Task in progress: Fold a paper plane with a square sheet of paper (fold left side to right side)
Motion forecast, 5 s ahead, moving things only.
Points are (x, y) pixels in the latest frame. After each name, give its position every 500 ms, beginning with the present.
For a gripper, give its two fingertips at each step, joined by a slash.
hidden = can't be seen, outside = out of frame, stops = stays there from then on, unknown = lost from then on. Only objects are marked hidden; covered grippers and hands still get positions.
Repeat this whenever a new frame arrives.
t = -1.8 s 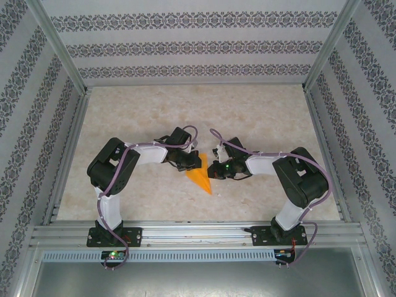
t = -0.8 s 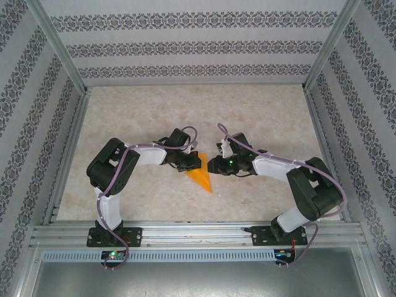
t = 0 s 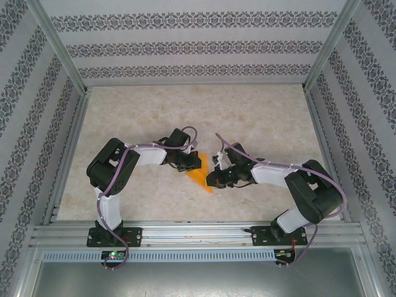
robot's right gripper: (204, 184)/(204, 184) (204, 187)/(204, 187) (205, 189)/(205, 189) (205, 191)/(206, 191) (206, 191)/(206, 191) (206, 192)/(206, 192) (210, 199)/(210, 199) (205, 185)/(205, 185) stops

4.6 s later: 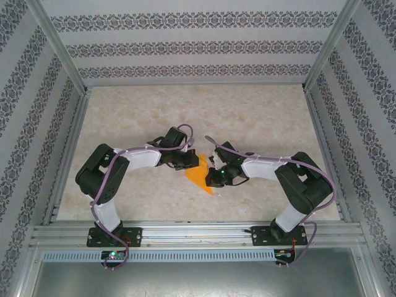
robot's left gripper: (200, 164)/(200, 164) (202, 172)/(202, 172) (204, 173)/(204, 173) (203, 171)/(203, 171) (197, 164)/(197, 164) (190, 154)/(190, 154) (182, 146)/(182, 146) (198, 157)/(198, 157) (198, 163)/(198, 163) stops
robot's right gripper: (206, 184)/(206, 184) (206, 184)/(206, 184) (206, 184)/(206, 184) (206, 184)/(206, 184) (206, 184)/(207, 184) (206, 182)/(206, 182) (206, 181)/(206, 181) (206, 181)/(206, 181) (206, 181)/(206, 181) (201, 176)/(202, 176) (198, 173)/(198, 173)

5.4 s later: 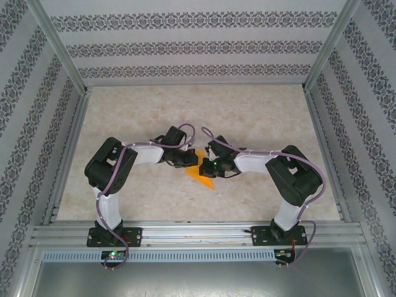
orange folded paper: (199, 167) (199, 167) (199, 167) (199, 167) (199, 167) (199, 167) (199, 167) (202, 148) (199, 134) (196, 132) (196, 130)
robot's left gripper: (198, 163)/(198, 163) (199, 163)/(199, 163) (199, 163)/(199, 163) (199, 163)/(199, 163) (198, 158)/(201, 157) (177, 148)/(186, 147) (160, 146)/(171, 146) (165, 141)/(176, 139) (186, 129)/(189, 129) (193, 130)/(194, 131) (193, 130)/(193, 130)
robot's right gripper: (199, 172)/(200, 172) (204, 178)/(204, 178) (208, 184)/(209, 184) (213, 191)/(213, 191) (215, 179)/(222, 180) (205, 169)/(213, 167) (203, 166)/(204, 165) (207, 146)/(207, 146) (207, 132)/(207, 132) (202, 135)/(202, 135) (202, 134)/(203, 133)

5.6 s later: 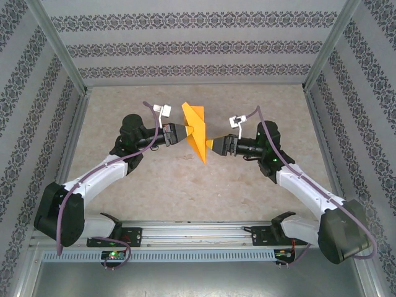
orange folded paper: (196, 129) (195, 129) (195, 129) (198, 130) (207, 140) (213, 149) (212, 150) (212, 152) stops
robot's left gripper: (193, 128)/(193, 128) (193, 128)/(193, 128) (192, 128)/(193, 128) (165, 128)/(175, 132) (146, 131)/(162, 136) (131, 133)/(150, 135) (130, 133)/(149, 136) (131, 136)/(150, 138) (139, 137)/(158, 140) (159, 146)/(172, 144) (192, 155)/(199, 151)
robot's right gripper: (207, 142)/(212, 139) (200, 139)/(202, 137) (201, 137)/(201, 136) (206, 136)/(206, 136) (206, 140)/(207, 140) (215, 147)/(215, 147) (212, 151)/(212, 150) (209, 158)/(210, 158) (202, 164)/(210, 158) (210, 155)/(227, 150) (233, 157)/(253, 160)

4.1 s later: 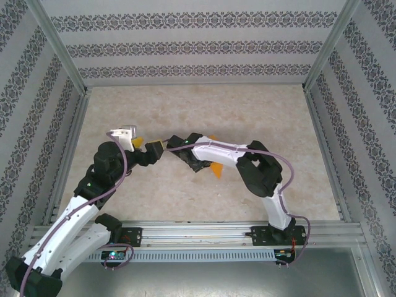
orange folded paper: (212, 155) (213, 155) (213, 154) (212, 155) (208, 162) (205, 169) stops
robot's left gripper: (143, 139)/(161, 140) (166, 151)/(177, 148) (198, 154)/(204, 150) (207, 148)/(208, 147) (199, 153)/(199, 153) (199, 163)/(199, 163) (197, 167)/(197, 167) (181, 157)/(188, 159) (177, 161)/(188, 168) (195, 174)/(206, 185) (199, 174)/(209, 186)
robot's right gripper: (200, 163)/(211, 156) (216, 154)/(234, 150) (237, 157)/(256, 162) (238, 155)/(253, 159) (227, 156)/(237, 158) (211, 163)/(217, 163) (211, 157)/(212, 157) (211, 156)/(212, 157) stops

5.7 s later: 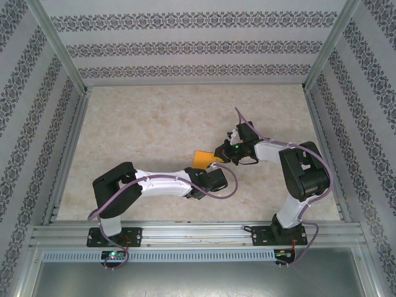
orange folded paper: (204, 170) (205, 171) (206, 174) (213, 171) (215, 170) (216, 167) stops
robot's left gripper: (196, 177)/(201, 183) (197, 182)/(197, 182) (202, 184)/(202, 184) (212, 182)/(212, 182) (216, 182)/(216, 182) (217, 180)/(217, 180) (217, 178)/(217, 178) (218, 178)/(218, 178) (217, 178)/(217, 178) (216, 177)/(218, 176) (214, 170)/(217, 168)
robot's right gripper: (213, 155)/(213, 155) (214, 155)/(214, 155) (240, 148)/(246, 152) (238, 159)/(244, 162) (232, 163)/(238, 166) (225, 163)/(231, 166) (220, 161)/(226, 165) (218, 160)/(223, 163) stops

